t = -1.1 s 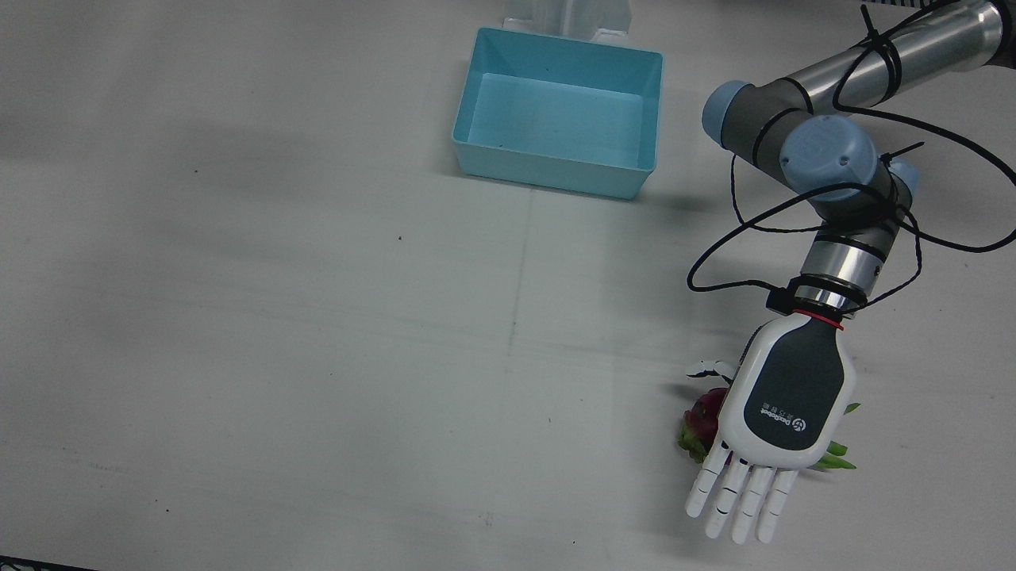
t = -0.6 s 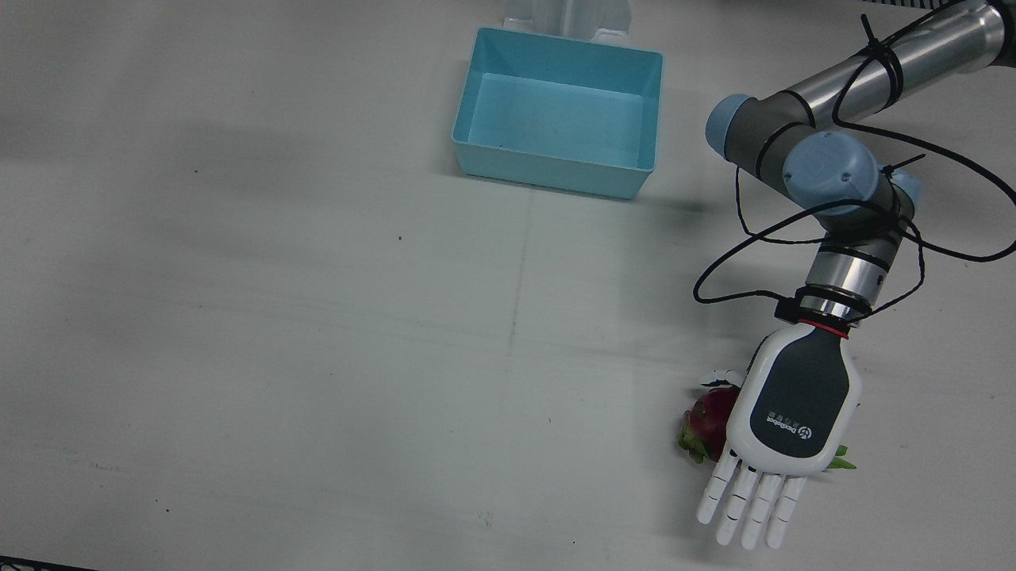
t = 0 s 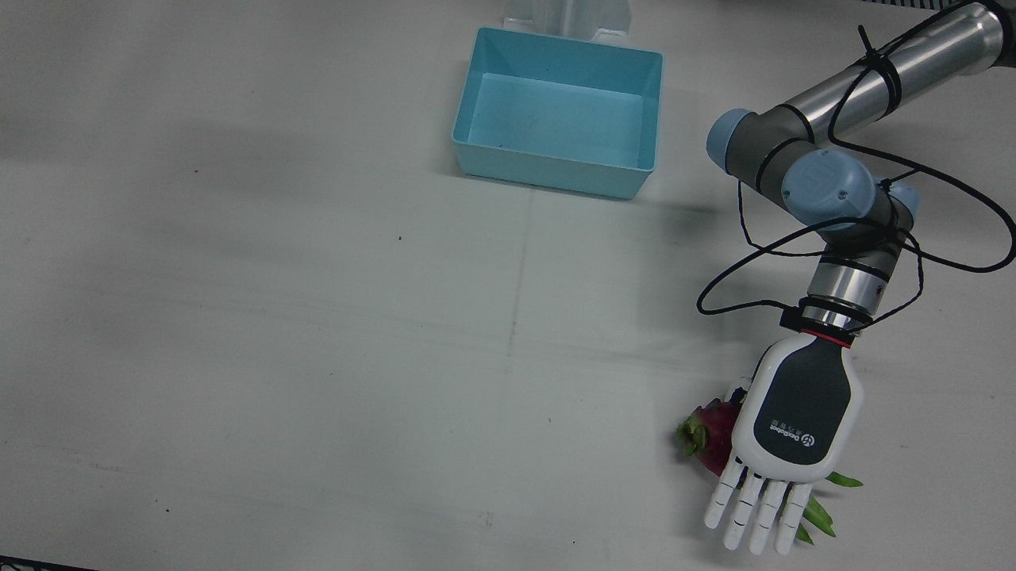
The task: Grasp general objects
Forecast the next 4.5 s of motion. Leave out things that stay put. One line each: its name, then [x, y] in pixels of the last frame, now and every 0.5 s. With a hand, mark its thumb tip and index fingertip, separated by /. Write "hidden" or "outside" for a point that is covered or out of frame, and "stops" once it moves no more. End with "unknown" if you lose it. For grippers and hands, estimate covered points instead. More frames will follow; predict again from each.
red dragon fruit with green leaves: [757, 450] [743, 437] [729, 423] [699, 390] [606, 276] [526, 166] [508, 88] [532, 84] [556, 85] [567, 94]
white five-fingered robot hand: [735, 411]/[711, 525] [726, 394]/[702, 497] [717, 378]/[693, 469] [692, 343]/[665, 421] [603, 236]/[561, 291] [527, 131]/[473, 164] [513, 52]/[458, 73] [537, 52]/[484, 71] [554, 52]/[498, 78] [564, 48]/[502, 78]

